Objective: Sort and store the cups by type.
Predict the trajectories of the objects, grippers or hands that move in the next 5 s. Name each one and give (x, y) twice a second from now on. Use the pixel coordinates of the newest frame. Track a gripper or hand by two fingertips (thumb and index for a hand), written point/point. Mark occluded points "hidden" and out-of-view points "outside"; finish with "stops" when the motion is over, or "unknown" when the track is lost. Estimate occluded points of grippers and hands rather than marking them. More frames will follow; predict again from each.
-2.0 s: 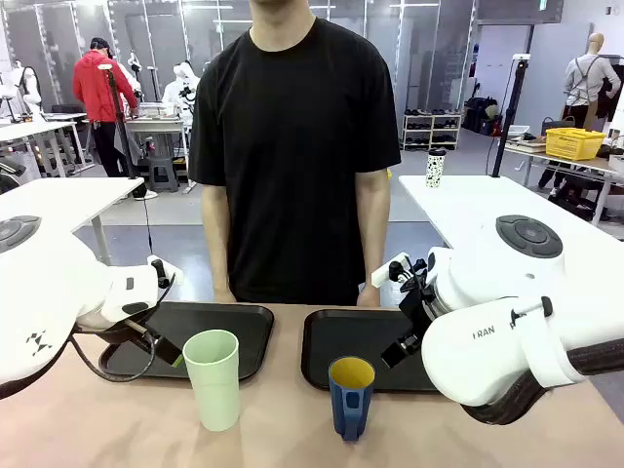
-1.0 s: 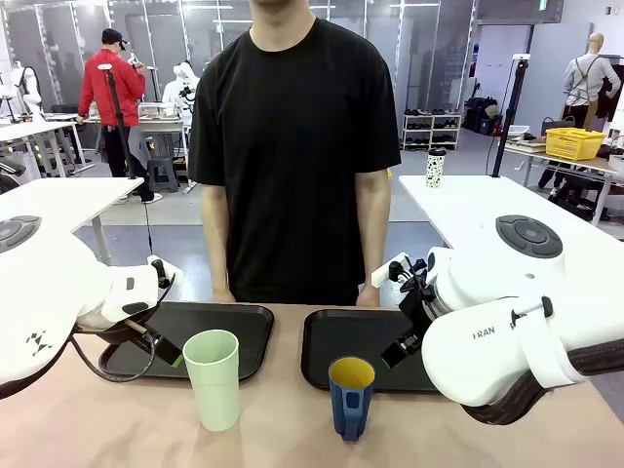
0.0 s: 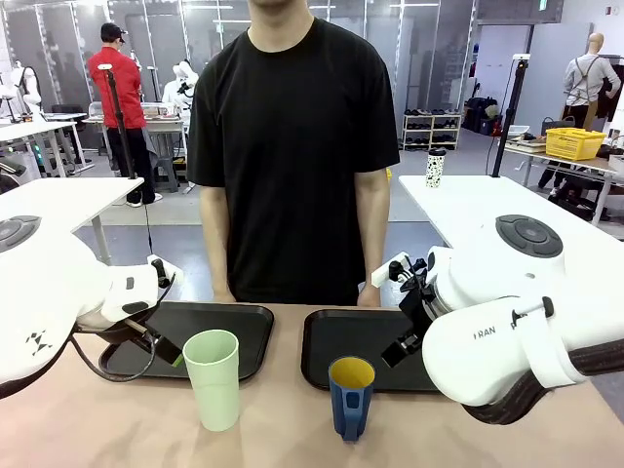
hand on the left: (235, 314)/(226, 329) (235, 314)/(226, 329) (235, 314)/(226, 329) (234, 314)/(225, 329) (233, 314)/(224, 329) (233, 314)/(224, 329) (233, 314)/(224, 329) (233, 314)/(224, 329) (243, 293)/(236, 304) (245, 279)/(231, 297) (246, 264)/(227, 290)
hand on the right: (358, 318)/(367, 331) (358, 318)/(367, 331) (357, 318)/(366, 331) (357, 318)/(366, 331) (356, 318)/(365, 331) (355, 318)/(364, 331) (355, 318)/(364, 331) (355, 318)/(364, 331) (356, 317)/(365, 331) (352, 312)/(360, 325) (348, 308)/(356, 320)
robot's left gripper: (177, 360)/(146, 339) (176, 316)/(143, 294) (179, 275)/(143, 248) (180, 275)/(145, 248) (168, 285)/(132, 262) (126, 326)/(89, 313) (128, 329)/(89, 322) stops
robot's right gripper: (422, 335)/(389, 360) (437, 292)/(399, 318) (439, 266)/(397, 293) (440, 264)/(398, 292) (448, 275)/(406, 300) (482, 314)/(441, 330) (487, 331)/(446, 341) stops

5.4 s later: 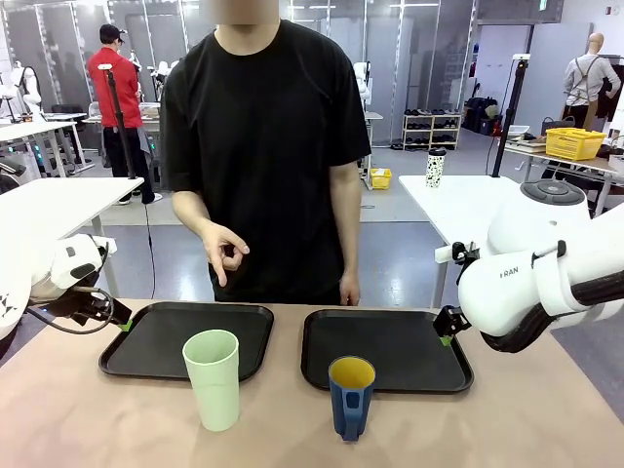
hand on the right: (344, 304)/(352, 316) (352, 311)/(360, 324) (357, 315)/(365, 329) stops
robot's left gripper: (127, 327)/(88, 320) (127, 332)/(92, 319) (93, 361)/(86, 328) (78, 381)/(88, 343) (78, 379)/(87, 341) (103, 385)/(118, 346) (118, 404)/(140, 364) (137, 401)/(155, 362) (158, 400)/(173, 363) (159, 401)/(174, 363) (164, 408)/(179, 373)

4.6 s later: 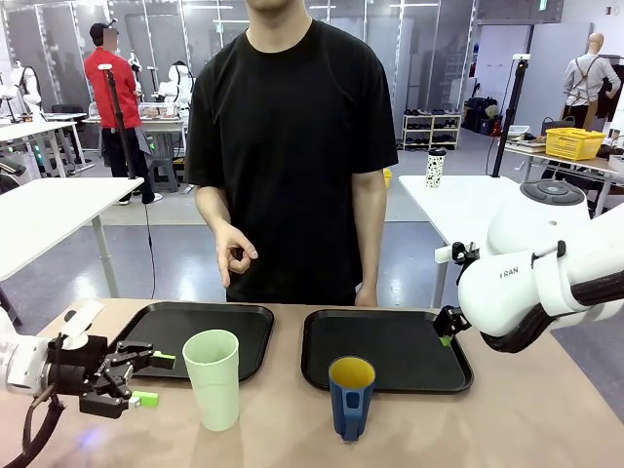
light green cup: (214, 378) (214, 378) (214, 378) (214, 378) (214, 379) (218, 380) (222, 382) (222, 381) (212, 367) (189, 340) (186, 338)
hand on the left: (255, 256)/(226, 287) (258, 256)/(229, 287) (260, 257)/(231, 287) (262, 258)/(233, 288) (263, 258)/(234, 289) (262, 258)/(233, 289) (261, 258)/(231, 289) (257, 260)/(232, 287) (245, 279)/(237, 291) (231, 311)/(224, 325) (230, 311)/(223, 325)
robot's left gripper: (159, 401)/(174, 364) (166, 408)/(181, 374) (178, 404)/(193, 370) (196, 395)/(210, 362) (203, 401)/(219, 367) (219, 410)/(236, 376) (230, 412)/(245, 381) (236, 407)/(247, 386) (221, 394)/(237, 364) (200, 366)/(216, 336) (198, 366)/(214, 336)

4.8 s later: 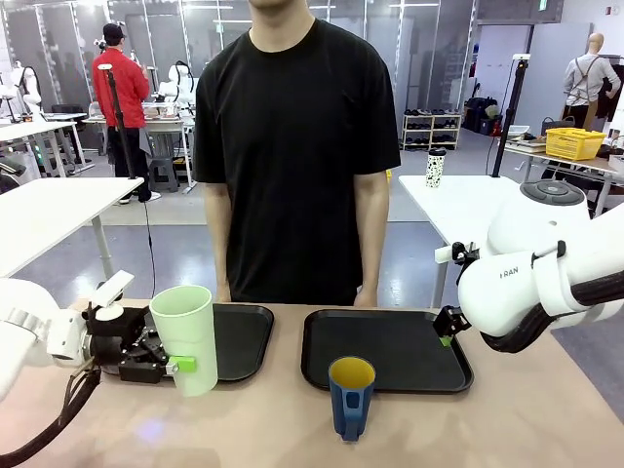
light green cup: (186, 338) (186, 338) (186, 338) (186, 338) (186, 338) (181, 337) (164, 312) (165, 292) (166, 288) (170, 292) (178, 300)
hand on the left: (230, 311)/(223, 325) (229, 311)/(223, 325) (219, 256)/(207, 268) (213, 238)/(194, 263) (218, 252)/(199, 287) (232, 253)/(212, 290) (239, 254)/(218, 291) (243, 254)/(222, 292) stops
hand on the right: (355, 319)/(364, 332) (355, 317)/(364, 331) (351, 312)/(360, 326) (348, 305)/(359, 316) (351, 300)/(362, 308) (350, 305)/(359, 315) (352, 309)/(360, 322) stops
robot's left gripper: (198, 365)/(214, 336) (198, 366)/(214, 336) (198, 366)/(214, 336) (198, 366)/(214, 336) (198, 366)/(214, 336) (196, 366)/(212, 336) (171, 337)/(186, 312) (176, 311)/(190, 290) (176, 307)/(190, 287) (178, 311)/(192, 292) (186, 319)/(200, 300)

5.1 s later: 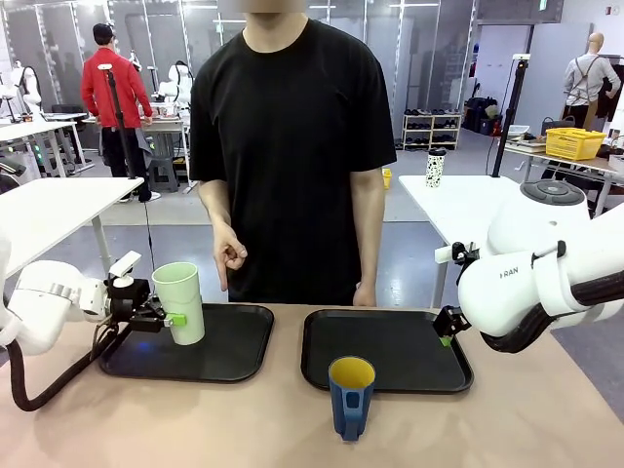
light green cup: (179, 302) (182, 310) (184, 314) stops
hand on the left: (245, 254)/(224, 290) (246, 254)/(225, 290) (246, 268)/(230, 293) (246, 291)/(237, 299) (234, 308)/(227, 322) (232, 312)/(225, 327) (231, 312)/(224, 327) (231, 312)/(223, 327) (228, 311)/(221, 326) (222, 308)/(214, 323) (215, 303)/(207, 321)
hand on the right: (355, 312)/(363, 326) (356, 314)/(364, 328) (356, 316)/(365, 329) (356, 317)/(365, 331) (355, 317)/(364, 331) (355, 315)/(364, 329) (354, 313)/(363, 327) (343, 301)/(350, 312) (320, 245)/(337, 279) (309, 244)/(331, 282) (301, 258)/(327, 294)
robot's left gripper: (188, 321)/(202, 301) (189, 330)/(204, 310) (187, 337)/(205, 314) (185, 338)/(204, 315) (167, 335)/(185, 313) (131, 337)/(149, 314) (121, 333)/(138, 310) (122, 334)/(140, 311) (117, 332)/(135, 308) (57, 327)/(86, 302) (23, 366)/(54, 343)

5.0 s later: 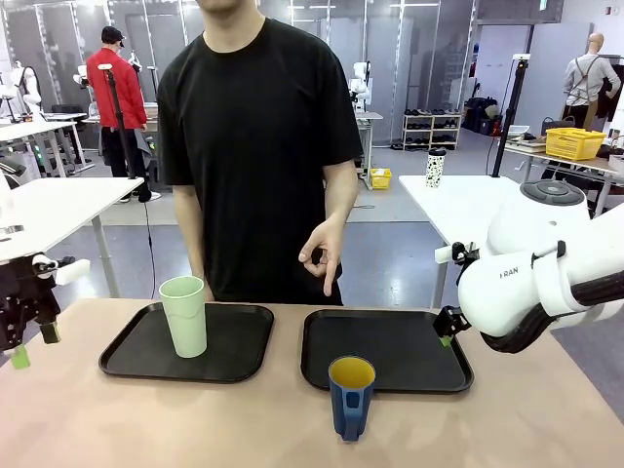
hand on the left: (215, 303)/(207, 321) (222, 306)/(215, 323) (227, 309)/(219, 325) stops
hand on the right: (301, 258)/(327, 294) (305, 262)/(329, 299) (308, 262)/(331, 300) stops
robot's right gripper: (487, 331)/(445, 341) (487, 331)/(445, 341) (480, 326)/(451, 351) (502, 316)/(499, 357) (496, 320)/(501, 364) (494, 322)/(500, 366) (455, 334)/(462, 377) (410, 333)/(416, 372) (391, 357)/(400, 399) (385, 375)/(394, 416) (388, 358)/(395, 399)

